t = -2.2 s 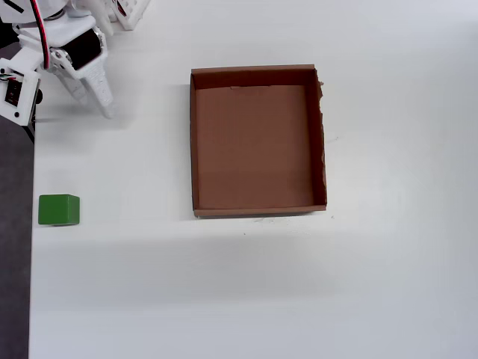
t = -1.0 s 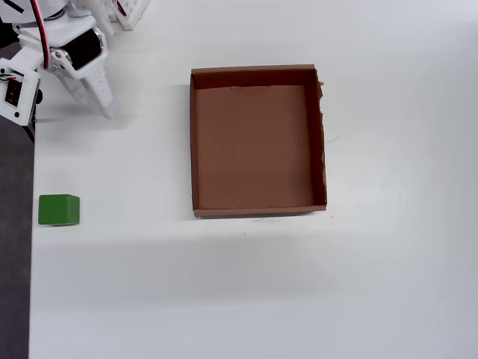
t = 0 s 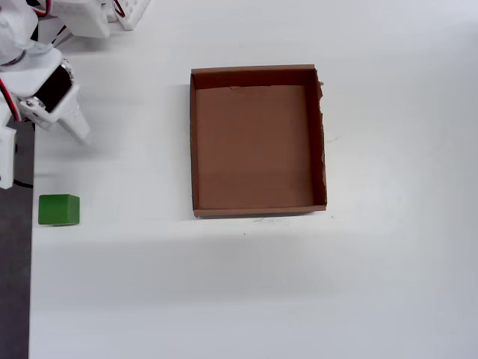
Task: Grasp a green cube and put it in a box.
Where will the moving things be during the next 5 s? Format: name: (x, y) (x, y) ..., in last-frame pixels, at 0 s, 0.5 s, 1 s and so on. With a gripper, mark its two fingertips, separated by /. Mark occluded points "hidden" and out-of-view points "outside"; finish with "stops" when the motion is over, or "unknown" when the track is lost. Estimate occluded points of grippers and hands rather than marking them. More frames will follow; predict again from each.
green cube: (59, 209) (59, 209) (59, 209) (59, 209) (59, 209) (58, 211) (64, 210) (129, 162) (208, 133) (236, 125) (252, 120)
white gripper: (89, 143)/(61, 129) (84, 165)/(52, 153) (79, 187)/(43, 177) (80, 202)/(39, 195) (89, 209)/(43, 203) (82, 212)/(45, 207) (88, 212)/(51, 206) (152, 159)/(115, 160) (225, 128)/(193, 135) (252, 121)/(221, 128) (268, 117)/(238, 123)

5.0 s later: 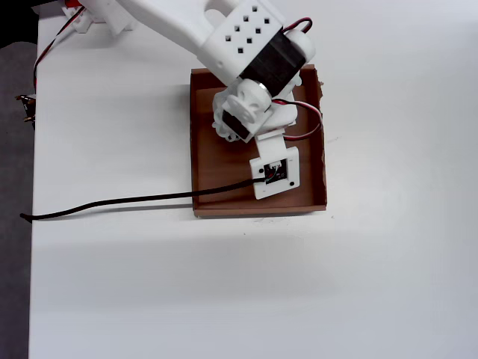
white gripper: (268, 117)/(238, 123) (263, 119)/(227, 126) (204, 117)/(171, 117) (127, 110)/(99, 100) (117, 113)/(90, 101) (107, 115)/(81, 102) stops

